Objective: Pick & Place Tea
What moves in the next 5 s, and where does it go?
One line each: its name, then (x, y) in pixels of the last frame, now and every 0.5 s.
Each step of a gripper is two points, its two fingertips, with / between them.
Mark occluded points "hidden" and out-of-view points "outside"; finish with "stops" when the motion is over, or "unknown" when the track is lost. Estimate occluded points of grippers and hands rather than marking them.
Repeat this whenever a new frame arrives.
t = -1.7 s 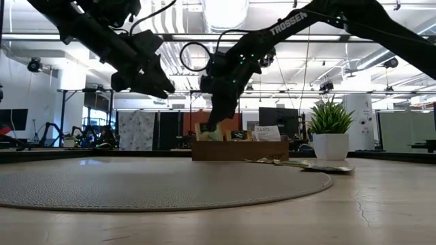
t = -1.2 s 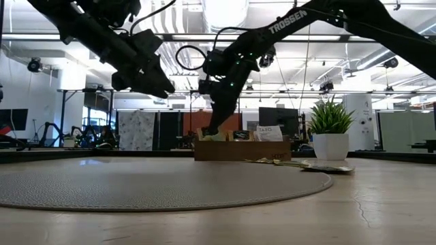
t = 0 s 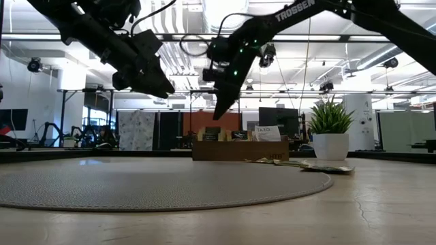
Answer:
green and yellow tea packet: (328, 168) (328, 168) (328, 168) (328, 168) (329, 169) (298, 168) (255, 168) (221, 169) (201, 169) (194, 169) (190, 167)
round grey placemat: (146, 184) (146, 184) (146, 184) (146, 184) (138, 189) (121, 190) (104, 189) (91, 188) (83, 187) stops
robot's left gripper: (166, 96)/(173, 91) (170, 92)/(176, 87) (198, 98)/(201, 89) (224, 119)/(226, 105) (186, 170)/(187, 161) (159, 163)/(159, 155) (180, 144)/(183, 136) (174, 152)/(177, 144) (164, 158)/(167, 150) (145, 166)/(151, 153) (164, 169)/(175, 156)
robot's right gripper: (214, 120)/(215, 120) (234, 113)/(234, 116) (289, 117)/(289, 121) (349, 144)/(350, 149) (338, 164)/(339, 166) (297, 161)/(300, 165) (300, 153)/(301, 156) (271, 173)/(272, 176) (207, 170)/(210, 173) (205, 170)/(207, 173) (202, 169)/(204, 172)

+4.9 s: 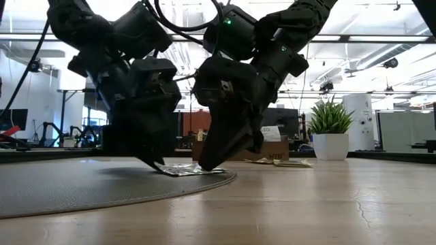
green and yellow tea packet: (191, 169) (182, 158) (173, 147) (173, 131) (190, 110) (202, 100) (201, 89) (197, 64) (195, 43) (203, 39) (209, 42)
robot's left gripper: (161, 171)/(171, 158) (168, 163)/(170, 158) (170, 148)/(170, 148) (174, 112)/(174, 112) (178, 101)/(178, 101) (191, 89)/(191, 89) (192, 81)/(191, 82) (156, 59)/(159, 58) (151, 40)/(153, 35) (172, 53)/(172, 45) (197, 47)/(196, 40)
robot's right gripper: (202, 169)/(205, 172) (196, 166)/(198, 169) (199, 144)/(200, 145) (199, 93)/(199, 95) (204, 88)/(204, 92) (204, 89)/(204, 91) (208, 95)/(208, 95) (198, 79)/(198, 79) (202, 43)/(202, 43) (204, 36)/(204, 36) (215, 40)/(215, 41)

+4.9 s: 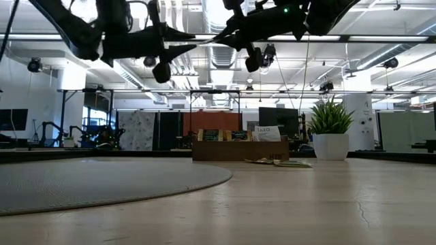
green and yellow tea packet: (209, 42) (210, 44) (210, 46) (211, 54) (211, 71) (209, 90) (209, 102) (212, 102) (212, 103) (211, 107) (211, 111)
robot's left gripper: (195, 45)/(194, 37) (202, 51)/(201, 44) (208, 49)/(208, 43) (208, 50)/(208, 50) (207, 67)/(207, 67) (202, 89)/(202, 89) (203, 103)/(203, 103) (204, 104)/(204, 104) (209, 99)/(209, 99) (207, 101)/(207, 101) (197, 109)/(198, 109)
robot's right gripper: (213, 40)/(213, 41) (217, 41)/(217, 41) (217, 42)/(217, 42) (217, 52)/(217, 53) (214, 58)/(220, 67) (232, 71)/(237, 75) (219, 84)/(221, 86) (214, 87)/(215, 89) (215, 90)/(215, 92) (217, 95)/(217, 95) (213, 101)/(213, 101)

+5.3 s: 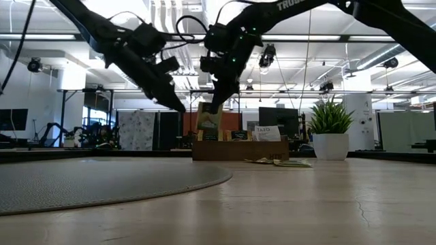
green and yellow tea packet: (209, 116) (213, 131) (211, 135) (211, 138) (211, 140) stops
robot's left gripper: (183, 111)/(185, 111) (174, 85)/(177, 83) (174, 82)/(176, 80) (174, 82)/(176, 80) (173, 82)/(176, 80) (173, 83)/(176, 80) (188, 97)/(189, 92) (239, 108)/(241, 101) (277, 146)/(282, 141) (277, 164)/(283, 160) (274, 167)/(280, 164)
robot's right gripper: (212, 109)/(212, 109) (215, 125)/(215, 125) (212, 129)/(212, 129) (212, 128)/(212, 128) (210, 123)/(211, 123) (251, 133)/(254, 133) (297, 138)/(304, 140) (309, 154)/(314, 155) (307, 151)/(310, 153) (311, 152)/(313, 154) (304, 159)/(310, 164)

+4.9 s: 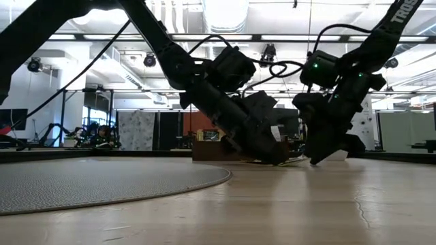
green and yellow tea packet: (291, 161) (291, 161) (290, 161) (284, 157) (251, 141) (218, 125) (206, 124) (209, 132) (213, 139) (217, 141) (217, 141)
robot's left gripper: (275, 166)/(281, 163) (273, 168)/(278, 166) (273, 168)/(278, 166) (273, 167)/(278, 165) (243, 137)/(249, 135) (187, 72)/(194, 70) (156, 59)/(163, 56) (153, 63)/(159, 61) stops
robot's right gripper: (305, 161)/(311, 165) (301, 158)/(308, 165) (286, 157)/(292, 165) (289, 161)/(291, 163) (263, 122)/(263, 122) (218, 102)/(218, 102) (207, 120)/(207, 120) (208, 123)/(208, 123) (208, 132)/(208, 132) (216, 138)/(216, 138) (219, 124)/(219, 125)

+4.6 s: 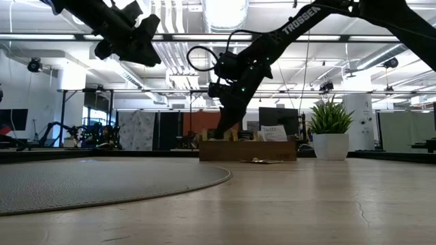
green and yellow tea packet: (261, 161) (261, 161) (261, 161) (262, 161) (223, 165) (217, 165) (216, 165) (212, 164) (205, 160) (202, 146) (204, 122)
robot's left gripper: (153, 64)/(160, 61) (154, 63)/(160, 61) (153, 74)/(159, 71) (152, 87)/(158, 84) (143, 118)/(150, 113) (161, 139)/(167, 133) (185, 151)/(192, 142) (188, 166)/(195, 157) (191, 161)/(197, 153) (190, 149)/(190, 149) (197, 112)/(197, 112)
robot's right gripper: (215, 137)/(215, 137) (226, 122)/(226, 123) (264, 150)/(264, 151) (262, 170)/(262, 170) (222, 163)/(223, 164) (211, 154)/(212, 156) (224, 146)/(224, 147) (225, 169)/(226, 170) (212, 163)/(213, 163) (212, 130)/(213, 131) (209, 97)/(211, 99)

